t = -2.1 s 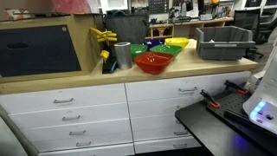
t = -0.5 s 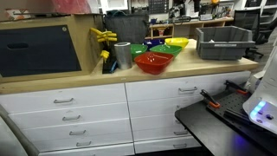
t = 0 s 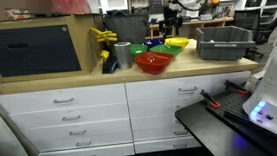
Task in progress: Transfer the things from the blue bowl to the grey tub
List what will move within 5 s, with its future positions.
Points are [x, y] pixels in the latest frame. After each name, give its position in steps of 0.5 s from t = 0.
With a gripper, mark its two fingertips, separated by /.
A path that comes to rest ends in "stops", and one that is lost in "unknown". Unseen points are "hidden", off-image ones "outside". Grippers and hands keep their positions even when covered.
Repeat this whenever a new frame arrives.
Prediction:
blue bowl: [154, 45] [154, 45] [154, 45] [154, 45] [154, 45] [154, 45] [154, 45] [158, 44] [159, 41] [158, 37] [157, 33]
yellow bowl: [177, 44] [177, 44] [177, 44] [177, 44] [177, 44] [177, 44] [177, 44] [182, 44] stops
gripper: [176, 36]/[165, 39] [163, 38]/[152, 40] [160, 35]/[150, 37] [160, 37]/[151, 39] [160, 39]/[151, 41] [159, 42]/[150, 45] [153, 45]/[150, 46] [151, 44]/[151, 44] [150, 43]/[150, 43] [149, 38]/[149, 38] [148, 31]/[148, 31]

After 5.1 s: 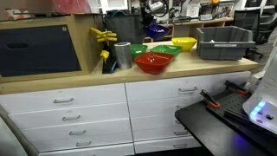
blue bowl: [157, 32] [162, 26] [178, 14] [199, 9] [204, 14] [203, 17] [201, 17] [201, 17] [200, 17] [199, 15] [197, 14]
gripper: [148, 30]/[148, 30] [151, 23]/[151, 23] [166, 9]/[166, 9] [186, 2]/[186, 2] [192, 7]/[191, 7] [186, 11]/[186, 11] [186, 11]/[186, 11] [186, 11]/[186, 11] [186, 12]/[186, 12] [183, 12]/[182, 12] [185, 3]/[185, 3]

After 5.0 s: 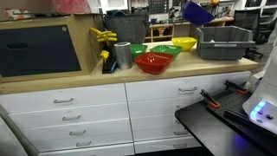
blue bowl: [197, 14] [197, 14] [196, 12] [198, 10] [202, 9] [207, 9] [208, 9] [206, 9] [205, 8] [203, 8] [207, 7]
gripper: [185, 3]/[185, 3] [188, 1]/[187, 1] outside outside outside outside outside outside outside outside outside

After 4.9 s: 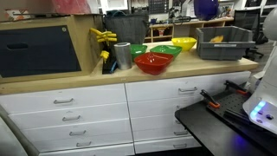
blue bowl: [206, 7] [210, 5] [206, 2] [205, 1] [203, 0] [206, 0] [200, 4] [189, 9] [181, 16] [176, 22] [174, 24]
gripper: outside outside outside outside outside outside outside outside [171, 4]/[170, 4] [164, 18]/[164, 18] [161, 25]/[160, 25]

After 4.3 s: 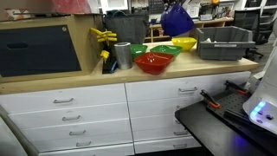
blue bowl: [177, 21] [175, 23] [173, 26] [171, 28] [164, 33] [159, 36] [160, 39] [159, 42] [157, 44] [155, 46] [155, 46]
gripper: [166, 11]/[166, 11] [162, 23]/[162, 23] [159, 23]/[159, 23] [163, 21]/[163, 21] [158, 28]/[158, 28] [152, 31]/[151, 31] [154, 35]/[154, 35] [153, 36]/[153, 36] [152, 39]/[150, 39] [156, 34]/[150, 33] [162, 21]/[153, 18]

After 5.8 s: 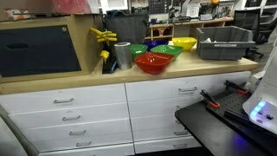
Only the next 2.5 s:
gripper: [169, 6]/[159, 2] outside outside [198, 1]/outside [190, 18]/[179, 16] [181, 23]/[170, 21]

